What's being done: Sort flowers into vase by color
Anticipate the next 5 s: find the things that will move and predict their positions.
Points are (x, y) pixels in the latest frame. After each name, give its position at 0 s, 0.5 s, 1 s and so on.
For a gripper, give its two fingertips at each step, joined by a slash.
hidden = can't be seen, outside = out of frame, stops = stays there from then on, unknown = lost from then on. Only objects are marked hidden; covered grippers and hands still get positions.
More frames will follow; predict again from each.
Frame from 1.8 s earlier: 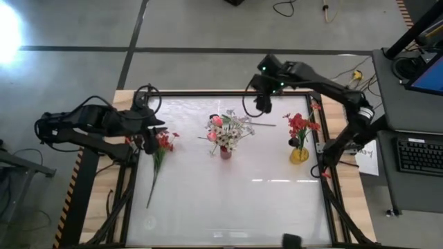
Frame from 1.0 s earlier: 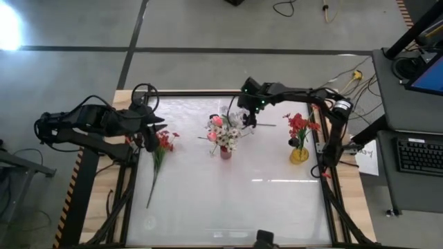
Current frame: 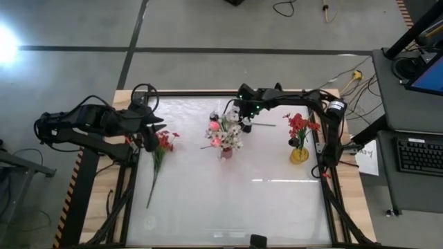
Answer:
black tulip: (241, 122) (241, 122) (241, 122) (241, 122) (241, 122) (241, 122) (241, 121) (241, 121) (242, 117) (248, 83) (249, 80)
robot's left gripper: (164, 121)/(165, 125) (163, 121)/(165, 125) (163, 121)/(165, 125) (164, 121)/(165, 125) (164, 121)/(166, 125) (164, 121)/(165, 125) (164, 121)/(165, 125) (164, 121)/(165, 125) (164, 118)/(166, 122) (165, 119)/(167, 123) (180, 120)/(181, 125)
robot's right gripper: (237, 121)/(238, 115) (243, 107)/(245, 101) (251, 102)/(255, 97) (250, 93)/(255, 89) (251, 104)/(255, 101) (240, 118)/(243, 113) (238, 122)/(240, 117) (239, 121)/(239, 119) (239, 117)/(239, 117) (242, 81)/(242, 81) (248, 69)/(249, 69)

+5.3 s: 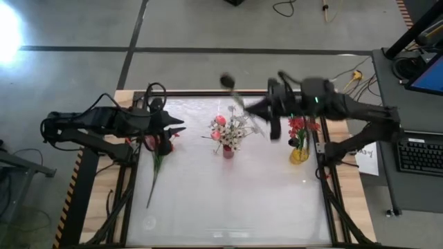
black tulip: (244, 107) (258, 148) (287, 150) (323, 131) (320, 128) (308, 132) (303, 135) (295, 139) (294, 138) (296, 137) (298, 140)
robot's left gripper: (184, 123)/(185, 128) (185, 126)/(186, 130) (192, 133)/(193, 138) (208, 147)/(209, 150) (219, 155)/(220, 159) (224, 150)/(225, 154) stops
robot's right gripper: (244, 109)/(244, 109) (257, 151)/(257, 151) (285, 155)/(285, 155) (309, 143)/(309, 143) (313, 133)/(312, 133) (302, 139)/(302, 138) (297, 138)/(297, 137) (290, 145)/(290, 144) (291, 142)/(291, 142) (292, 144)/(292, 144) (294, 145)/(294, 143)

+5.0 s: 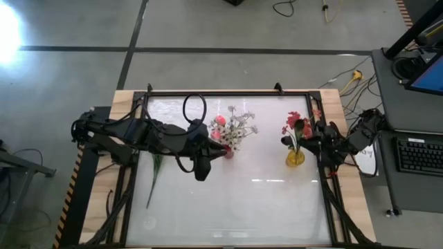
red flower bunch: (156, 158) (156, 158) (156, 158) (156, 158) (156, 158) (156, 158) (154, 157) (160, 154) (165, 149) (168, 136) (174, 135)
robot's left gripper: (225, 148)/(226, 152) (225, 148)/(226, 152) (211, 159)/(212, 162) (184, 168)/(186, 171) (167, 167)/(170, 169) (154, 164)/(161, 167) (148, 165)/(155, 167) (150, 166)/(156, 167) (167, 161)/(167, 161) (166, 149)/(166, 149) (169, 147)/(169, 147)
robot's right gripper: (294, 145)/(294, 143) (300, 152)/(299, 147) (312, 157)/(310, 152) (319, 174)/(317, 169) (322, 180)/(321, 175) (323, 180)/(321, 176) (321, 187)/(319, 182) (310, 202)/(308, 197) (319, 231)/(317, 228) (315, 246)/(314, 245) outside

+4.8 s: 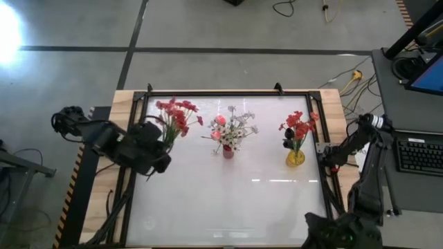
red flower bunch: (172, 128) (179, 145) (204, 191) (212, 209) (214, 207) (216, 202) (225, 199) (262, 196) (301, 178) (320, 147) (332, 130)
robot's left gripper: (168, 145)/(168, 145) (178, 167)/(178, 167) (203, 206)/(203, 206) (212, 212)/(212, 212) (208, 204)/(208, 204) (204, 205)/(204, 205) (204, 202)/(204, 204) (182, 186)/(181, 194) (186, 183)/(186, 191) (198, 178)/(199, 186) (216, 163)/(219, 169)
robot's right gripper: outside outside/(264, 244) (232, 227)/(237, 211) (218, 220)/(223, 203) (213, 214)/(218, 199) (202, 208)/(205, 197) (204, 201)/(204, 201) (252, 193)/(252, 192) (286, 185)/(286, 185) (308, 158)/(308, 158) (319, 140)/(319, 140)

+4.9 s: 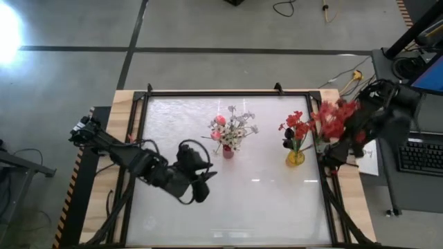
red flower bunch: (333, 129) (328, 133) (322, 139) (320, 143) (324, 154) (322, 164) (329, 173) stops
yellow vase with flowers: (296, 142) (296, 142) (302, 145) (305, 147) stops
robot's left gripper: (212, 166)/(215, 173) (224, 157)/(227, 163) (228, 153)/(232, 159) (232, 148)/(235, 155) (226, 143)/(229, 151) (226, 143)/(228, 151) (223, 139)/(225, 147) (229, 132)/(231, 140) (237, 118)/(238, 125) (230, 117)/(231, 122) (216, 114)/(217, 119)
robot's right gripper: (318, 143)/(318, 143) (316, 149)/(316, 149) (310, 152)/(310, 151) (316, 159)/(314, 149) (335, 170)/(329, 157) (328, 172)/(321, 155) (332, 159)/(323, 142) (338, 158)/(326, 144) (359, 166)/(358, 165) (368, 139)/(368, 139) (395, 161)/(395, 161)

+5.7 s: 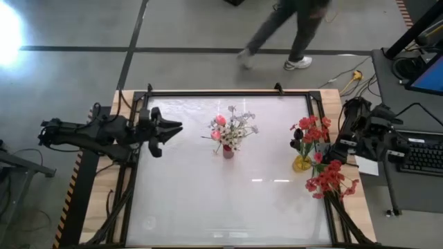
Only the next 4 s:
robot's left gripper: (183, 124)/(183, 128) (172, 126)/(173, 129) (171, 128)/(171, 131) (172, 130)/(173, 133) (172, 135)/(173, 138) (175, 140)/(176, 143) (179, 145)/(179, 148) stops
robot's right gripper: (370, 173)/(369, 173) (371, 166)/(371, 166) (373, 161)/(372, 161) (367, 165)/(366, 165) (364, 169)/(363, 169) (362, 172)/(361, 172) (356, 181)/(355, 181) (351, 186)/(351, 186) (349, 188)/(349, 188)

